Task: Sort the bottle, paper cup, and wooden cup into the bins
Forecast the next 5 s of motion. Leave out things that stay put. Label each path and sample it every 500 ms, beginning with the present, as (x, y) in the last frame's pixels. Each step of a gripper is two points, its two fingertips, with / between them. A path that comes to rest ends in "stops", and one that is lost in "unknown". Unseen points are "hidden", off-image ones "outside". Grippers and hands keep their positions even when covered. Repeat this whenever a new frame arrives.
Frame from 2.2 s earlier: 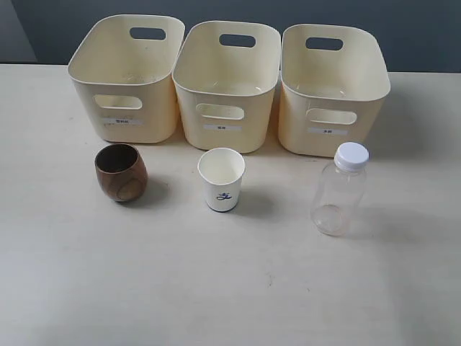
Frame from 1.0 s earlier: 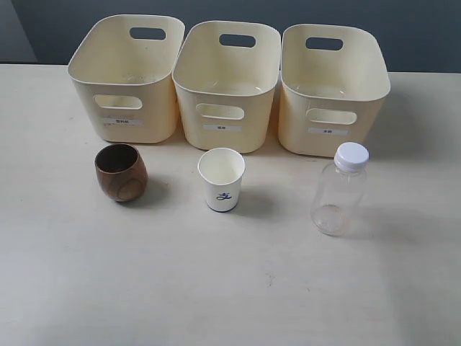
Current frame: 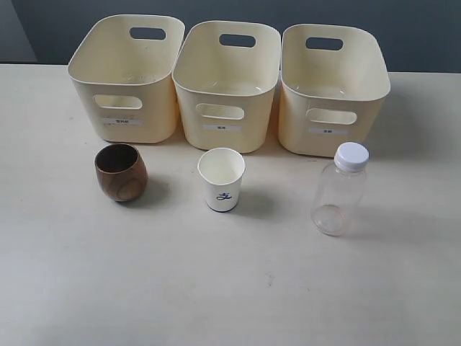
clear plastic bottle with white cap: (340, 190) (340, 190) (340, 190) (340, 190) (340, 190) (340, 190) (340, 190) (340, 190) (340, 190) (338, 184) (329, 153)
robot's right gripper: outside (423, 63)/(423, 63) (348, 135)/(348, 135) (332, 155)/(367, 125) (331, 150)/(368, 123) (325, 160)/(362, 135) (332, 161)/(370, 136) (332, 162)/(371, 138) (331, 161)/(370, 138) (328, 171)/(365, 149) (335, 168)/(359, 153)

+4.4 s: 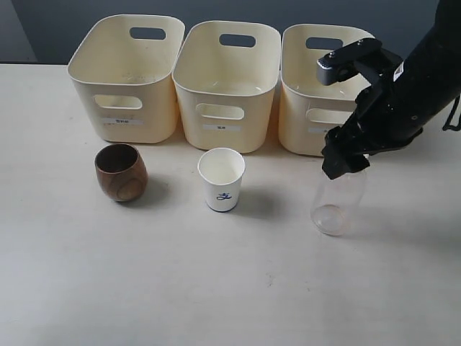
clear plastic bottle with white cap: (340, 190) (331, 159) (322, 127) (274, 52) (214, 22) (156, 22) (127, 40) (137, 63) (140, 71) stops
robot's right gripper: (328, 172)/(365, 149) (335, 167)/(359, 153) (320, 140)/(343, 120) (299, 14)/outside outside (159, 3)/outside (119, 27)/(142, 9) (126, 62)/(144, 42) (139, 77)/(155, 56) (138, 77)/(155, 57) (126, 53)/(146, 33)

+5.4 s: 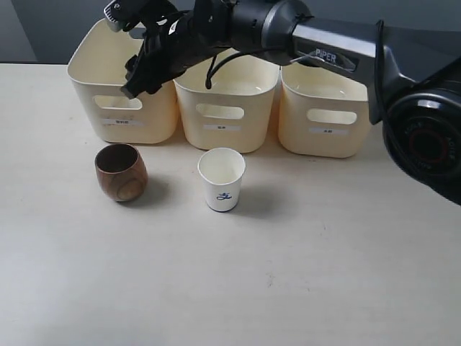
clear plastic bottle with white cap: (144, 78) (146, 79) (146, 82) (137, 91) (134, 94) stops
white paper cup: (221, 180) (221, 180) (221, 180) (221, 180) (221, 180) (222, 180) (222, 172) (217, 120) (215, 6) (224, 35) (234, 64)
robot's right gripper: (131, 81)/(154, 58) (126, 76)/(153, 50) (134, 60)/(161, 30) (185, 141)/(205, 109) (214, 188)/(228, 159) (213, 203)/(224, 173) (210, 203)/(216, 185) (210, 133)/(210, 133) (216, 11)/(216, 10) (231, 39)/(232, 39) (232, 68)/(233, 68)

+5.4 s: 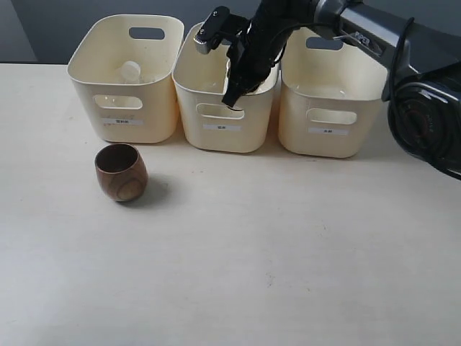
white paper cup: (242, 88) (241, 96) (241, 99) (241, 99) (241, 99) (241, 99) hidden hidden hidden (241, 99) (241, 99)
brown wooden cup: (121, 172) (121, 172) (121, 172) (121, 172) (121, 172) (121, 172) (120, 169) (119, 165) (117, 147) (195, 81) (280, 54)
robot's right gripper: (234, 95)/(235, 94) (228, 101)/(235, 90) (218, 46)/(228, 35) (120, 103)/(128, 85) (108, 184)/(110, 164) (119, 195)/(119, 172) (108, 192)/(108, 154) (111, 202)/(111, 166) (110, 173)/(109, 168) (153, 43)/(154, 37) (274, 70)/(276, 66)

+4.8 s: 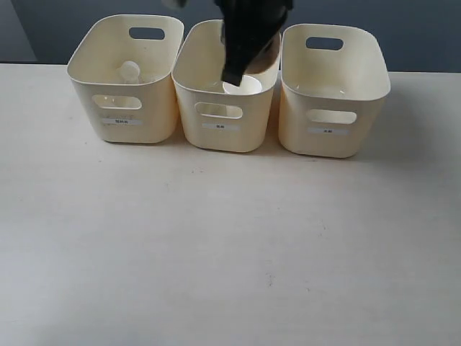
brown wooden cup: (254, 46) (304, 50) (332, 50) (320, 79) (321, 89) (318, 99) stops
robot's right gripper: (239, 59)/(241, 54) (315, 56)/(318, 52) (315, 60)/(318, 58) (305, 87)/(308, 85) (306, 93)/(309, 91) (303, 102)/(316, 94) (307, 82)/(321, 74) (333, 30)/(334, 30) (393, 51)/(393, 51) outside outside

